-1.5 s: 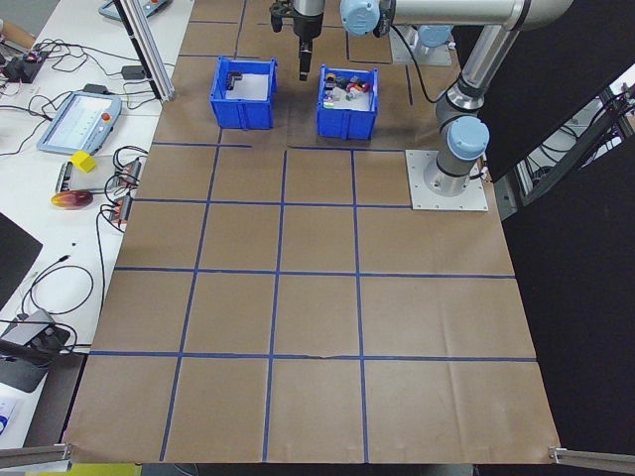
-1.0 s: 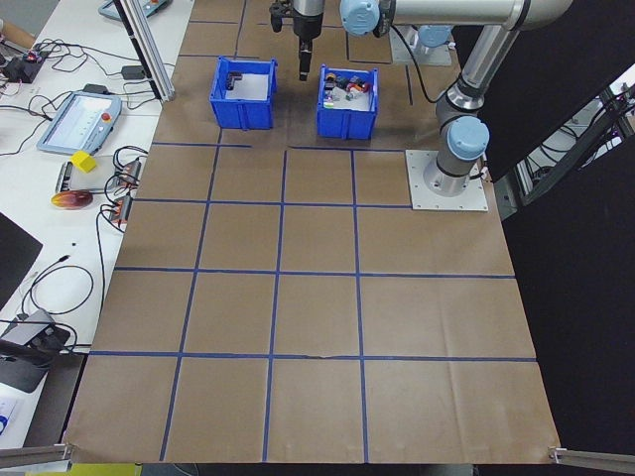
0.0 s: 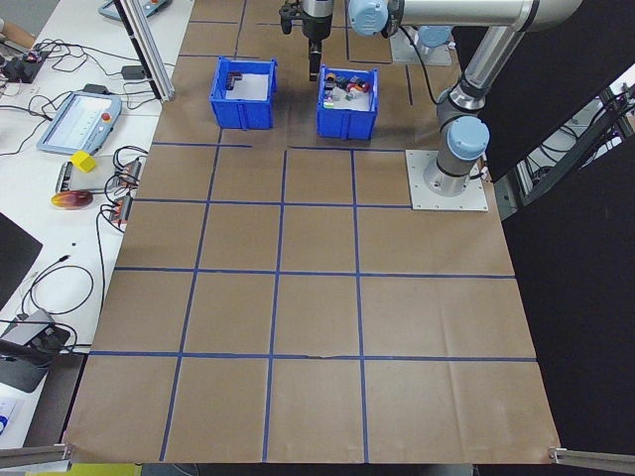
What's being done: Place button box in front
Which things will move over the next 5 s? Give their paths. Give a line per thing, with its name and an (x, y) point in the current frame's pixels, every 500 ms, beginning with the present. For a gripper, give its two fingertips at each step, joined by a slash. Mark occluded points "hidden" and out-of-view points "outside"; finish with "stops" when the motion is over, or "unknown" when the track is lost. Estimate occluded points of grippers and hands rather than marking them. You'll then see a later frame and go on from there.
blue bin of colorful buttons: (347, 102) (347, 102) (347, 102) (347, 102) (347, 102) (347, 102) (347, 102) (345, 101) (340, 99) (334, 96) (317, 95)
nearly empty blue bin: (244, 92) (244, 92) (244, 92) (244, 92) (244, 92) (244, 92) (244, 92) (240, 84) (230, 63) (220, 42) (220, 24)
left gripper: outside outside (237, 16)/(263, 22) (237, 24)/(264, 29) (238, 39)/(266, 42) (242, 57)/(269, 59) (247, 76)/(273, 77) (249, 79)/(272, 80) (246, 58)/(263, 59) (244, 36)/(255, 38) (242, 22)/(249, 24)
right gripper: (314, 71)/(313, 81) (321, 67)/(325, 79) (329, 62)/(337, 77) (332, 59)/(346, 75) (332, 59)/(354, 72) (344, 68)/(369, 79) (357, 79)/(384, 87) (364, 85)/(390, 91) (361, 84)/(379, 89) (357, 83)/(369, 86) (342, 82)/(349, 84)

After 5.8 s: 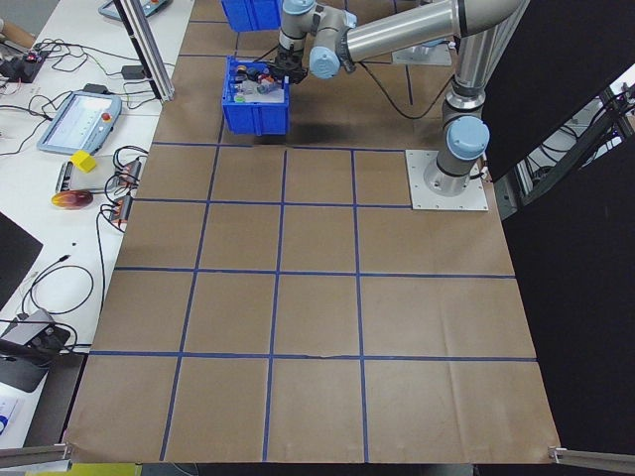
blue bin of colorful buttons: (256, 97) (243, 83) (242, 83) (243, 85) stops
nearly empty blue bin: (253, 3) (274, 7) (279, 6) (282, 4) (288, 3) (297, 3) (310, 10) (320, 22) (327, 36) (332, 50) (337, 63)
left gripper: outside outside outside outside outside outside (336, 7)/(342, 8) (342, 15)/(348, 16) (351, 28)/(357, 29) (355, 41)/(362, 42) (360, 54)/(367, 54)
right gripper: (283, 82)/(290, 84) (268, 71)/(275, 73) (267, 70)/(274, 72) (267, 71)/(274, 73) (265, 70)/(277, 74) (260, 66)/(283, 74) (267, 58)/(293, 65) (300, 48)/(318, 61) (330, 44)/(339, 60) (322, 52)/(327, 66) (315, 61)/(315, 73)

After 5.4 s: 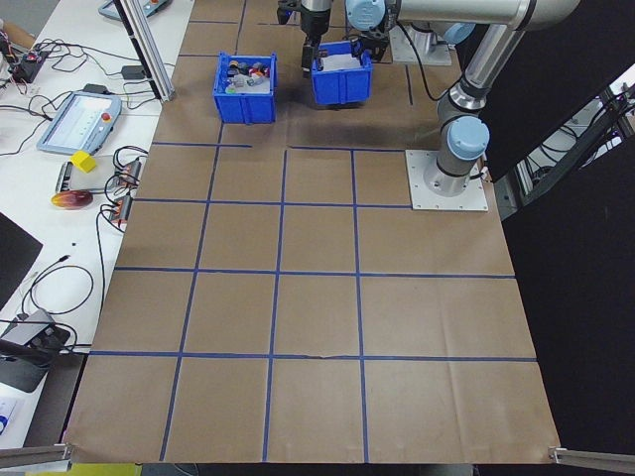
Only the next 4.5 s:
left gripper: (364, 63)/(371, 63) (359, 64)/(370, 65) (354, 64)/(370, 67) (349, 64)/(369, 69) (343, 33)/(364, 41) outside outside outside outside outside

